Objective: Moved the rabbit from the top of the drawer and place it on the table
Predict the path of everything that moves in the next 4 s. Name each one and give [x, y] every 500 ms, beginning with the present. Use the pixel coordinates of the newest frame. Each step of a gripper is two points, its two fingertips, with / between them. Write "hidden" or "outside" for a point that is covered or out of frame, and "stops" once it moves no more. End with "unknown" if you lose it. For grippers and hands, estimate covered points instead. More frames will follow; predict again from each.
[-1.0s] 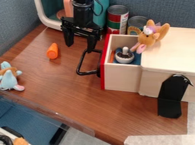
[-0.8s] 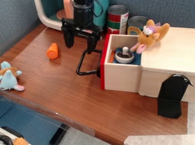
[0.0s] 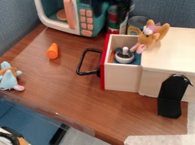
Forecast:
tan plush rabbit: [151, 35] [151, 35] [157, 30] [151, 33] [124, 41] [84, 52] [59, 65] [48, 82] [49, 90]
black robot gripper: [97, 16]/[119, 22] [135, 13]/[156, 21] [149, 34]/[169, 42] [154, 37]/[164, 42] [136, 42]/[141, 44] [99, 47]/[104, 49] [72, 59]/[77, 62] [60, 73]/[64, 76] [58, 76]/[63, 79]

